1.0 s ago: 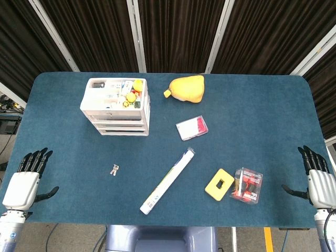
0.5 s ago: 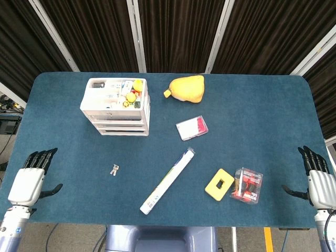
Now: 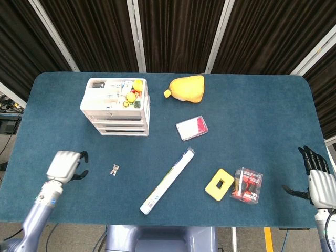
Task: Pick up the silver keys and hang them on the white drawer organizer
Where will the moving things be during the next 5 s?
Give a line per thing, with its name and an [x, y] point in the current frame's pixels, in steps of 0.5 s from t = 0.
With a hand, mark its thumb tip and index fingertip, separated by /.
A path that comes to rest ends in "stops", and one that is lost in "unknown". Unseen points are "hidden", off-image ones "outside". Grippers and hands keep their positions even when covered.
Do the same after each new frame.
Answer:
left robot hand: [88, 171]/[87, 162] [109, 170]/[109, 164] [113, 167]/[113, 162] [115, 166]/[114, 164] [115, 166]/[114, 164] [115, 164]/[114, 161] [114, 152]/[114, 149] [111, 134]/[111, 131] [112, 123]/[116, 119] [116, 122]/[119, 121] [120, 122]/[123, 121]

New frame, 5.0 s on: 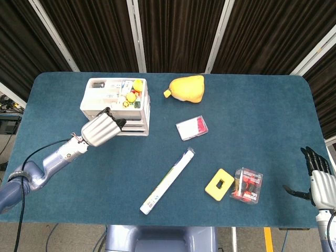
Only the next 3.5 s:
left robot hand: [120, 122]/[123, 121] [118, 118]/[122, 116] [115, 115]/[118, 113] [114, 116]/[117, 114] [110, 116]/[114, 114] [109, 115]/[113, 113] [107, 115]/[111, 112] [91, 142]/[92, 119]

